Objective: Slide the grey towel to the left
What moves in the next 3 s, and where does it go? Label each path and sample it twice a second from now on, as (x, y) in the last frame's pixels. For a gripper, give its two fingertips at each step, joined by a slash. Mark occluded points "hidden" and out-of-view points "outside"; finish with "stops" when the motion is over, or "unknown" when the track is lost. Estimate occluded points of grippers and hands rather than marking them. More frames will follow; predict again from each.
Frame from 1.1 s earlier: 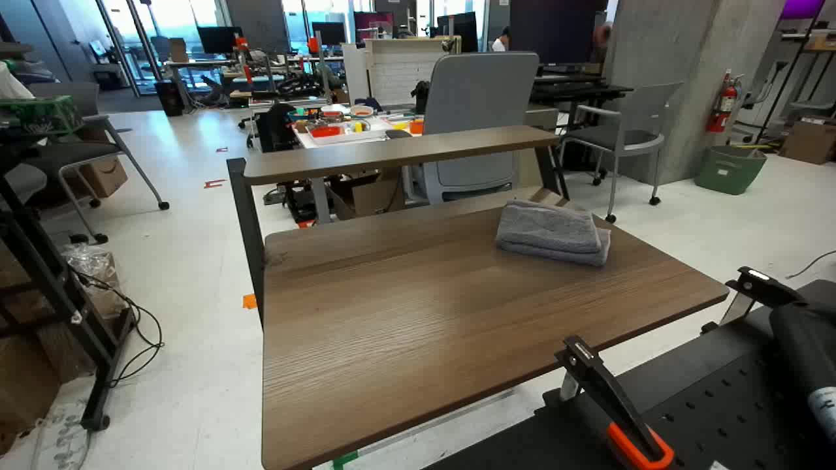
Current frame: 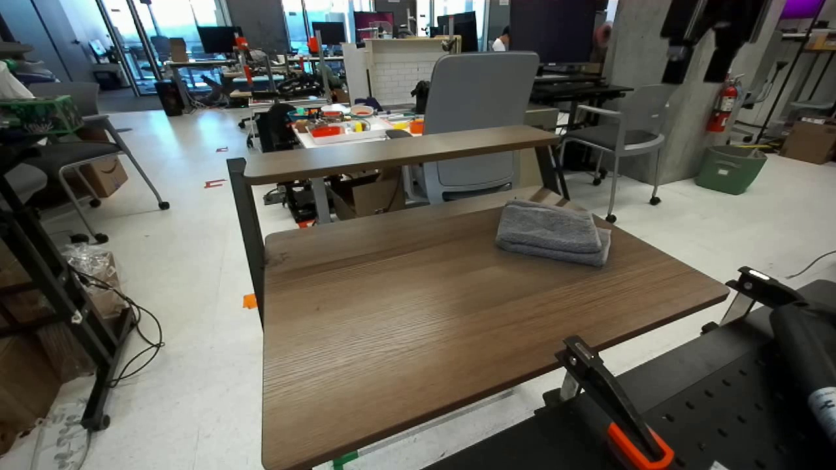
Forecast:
folded grey towel: (553, 234) (553, 234) (553, 234) (551, 234) (526, 235) (480, 243) (454, 248)
gripper: (711, 84)/(674, 86) (649, 165)/(611, 175) (619, 203)/(581, 213) (583, 224)/(547, 235) (552, 230)/(518, 244) (505, 237)/(472, 253) (476, 242)/(443, 260)

